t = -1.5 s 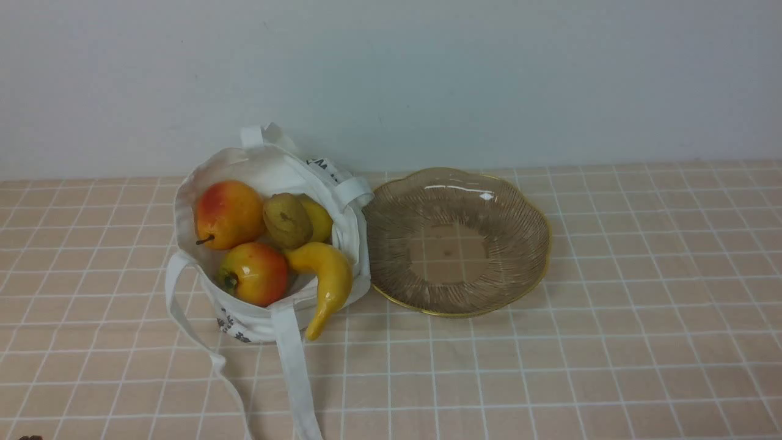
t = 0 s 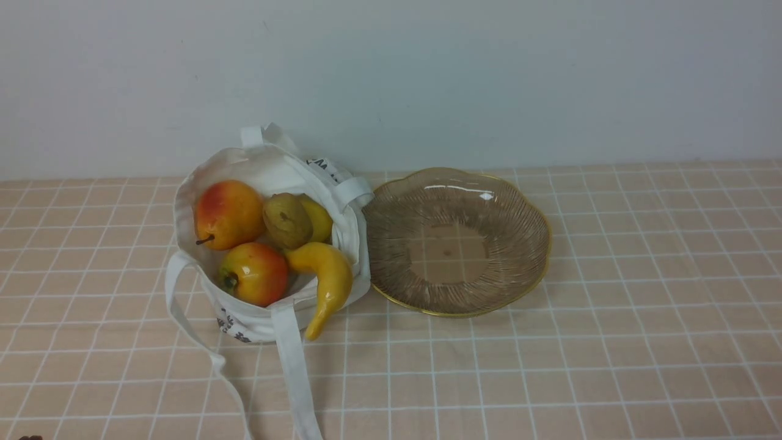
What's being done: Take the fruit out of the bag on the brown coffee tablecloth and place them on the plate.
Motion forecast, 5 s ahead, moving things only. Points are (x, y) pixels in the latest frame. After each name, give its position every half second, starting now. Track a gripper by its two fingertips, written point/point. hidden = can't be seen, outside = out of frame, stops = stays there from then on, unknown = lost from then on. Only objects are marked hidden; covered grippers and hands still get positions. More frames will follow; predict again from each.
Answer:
brown-green kiwi: (287, 221) (287, 221) (287, 221) (287, 221) (287, 221) (287, 221) (288, 224) (289, 227) (350, 216) (425, 202) (463, 254)
robot's left gripper: outside outside (108, 432)/(108, 432) outside (132, 292)/(135, 292) (223, 215)/(266, 216) (265, 207)/(314, 208) (277, 223)/(319, 224) (272, 166)/(308, 168) (410, 186)/(448, 194) (450, 225)/(501, 238)

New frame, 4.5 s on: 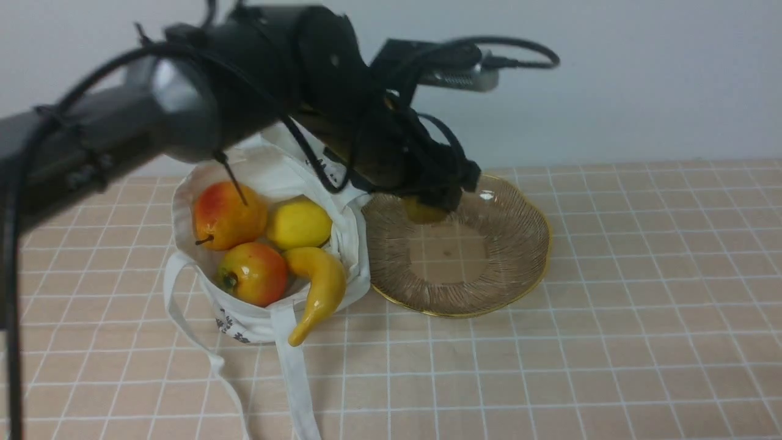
brown-green kiwi: (425, 202) (463, 254) (492, 243) stops
robot's left gripper: (410, 186)/(448, 194) (450, 225)/(501, 238) (448, 187)/(471, 193) (208, 103)/(208, 103) (60, 351)/(60, 351) outside outside outside outside stops

